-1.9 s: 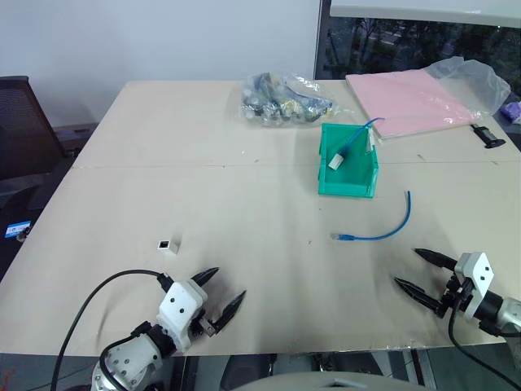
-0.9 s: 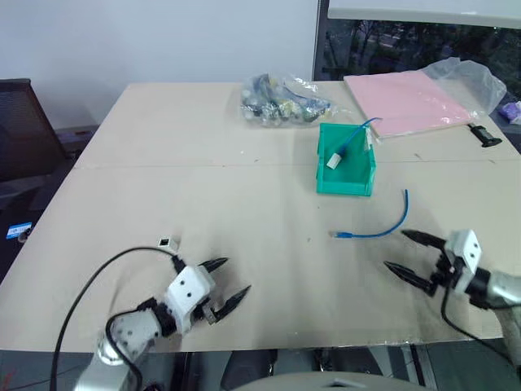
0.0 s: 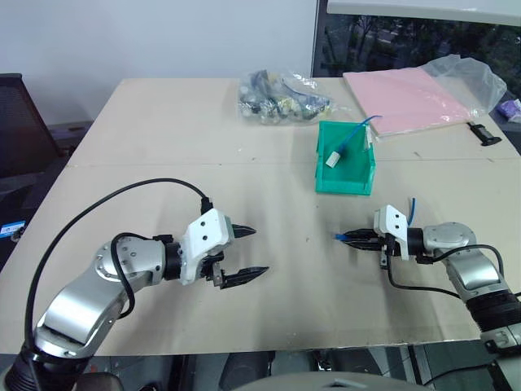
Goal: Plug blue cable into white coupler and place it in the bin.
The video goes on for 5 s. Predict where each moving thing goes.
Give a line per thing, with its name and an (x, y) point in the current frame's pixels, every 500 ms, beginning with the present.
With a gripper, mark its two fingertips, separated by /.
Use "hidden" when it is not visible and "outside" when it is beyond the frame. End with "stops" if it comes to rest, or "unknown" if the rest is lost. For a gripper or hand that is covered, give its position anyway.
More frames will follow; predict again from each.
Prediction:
blue network cable: (385, 235) (344, 241) (342, 240) (342, 240) (347, 216) (352, 193) (355, 191) (356, 187) (355, 181) (351, 180) (345, 177)
left gripper: (256, 231)/(269, 267) (269, 233)/(275, 268) (293, 223)/(297, 256) (295, 244)/(296, 250) (313, 229)/(314, 233) (320, 213)/(321, 217) (320, 214)/(321, 217) (319, 214)/(320, 217) (318, 210)/(318, 213) (320, 213)/(321, 215) (319, 215)/(320, 218)
right gripper: (342, 235)/(341, 240) (300, 240)/(300, 254) (350, 228)/(340, 267) (353, 222)/(340, 261) (333, 238)/(327, 276) (329, 219)/(319, 241) (328, 213)/(321, 225) (326, 211)/(321, 217) (324, 208)/(321, 212) stops

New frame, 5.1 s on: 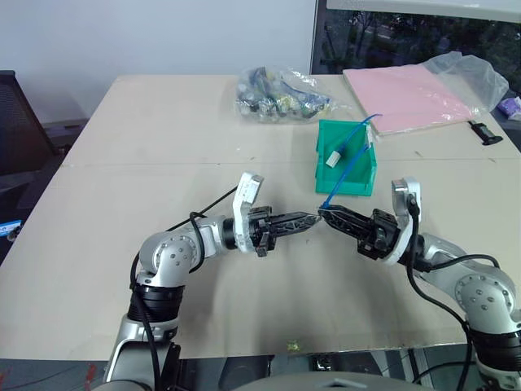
blue network cable: (344, 177) (364, 160) (375, 151) (366, 152) (369, 152) (367, 154) (346, 165) (326, 176) (327, 171) (326, 173) (324, 179)
white coupler: hidden hidden (168, 247) (168, 247) (171, 244) (192, 232) (245, 231) (297, 231) (308, 231) stops
left gripper: (319, 216)/(320, 218) (300, 200)/(313, 222) (148, 236)/(194, 233) (136, 250)/(179, 245) (156, 238)/(185, 238) (185, 228)/(202, 228) (241, 226)/(253, 233) (297, 224)/(305, 238) (309, 223)/(316, 241) stops
right gripper: (321, 206)/(318, 211) (338, 187)/(335, 190) (345, 182)/(343, 185) (337, 180)/(335, 184) (339, 181)/(336, 185) (337, 184)/(334, 189) (322, 202)/(321, 208) (308, 220)/(308, 227) (308, 213)/(306, 220) (309, 218)/(307, 225) (309, 221)/(308, 229)

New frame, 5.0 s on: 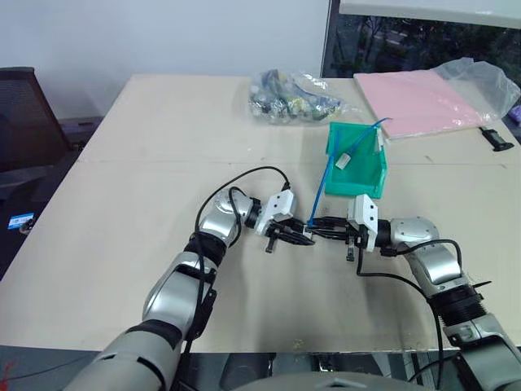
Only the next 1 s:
blue network cable: (324, 179) (340, 151) (357, 114)
white coupler: (307, 233) (316, 208) (333, 170)
left gripper: (308, 226)/(315, 243) (311, 204)/(322, 228) (311, 173)/(331, 202)
right gripper: (309, 221)/(308, 229) (321, 192)/(319, 199) (339, 151)/(337, 156)

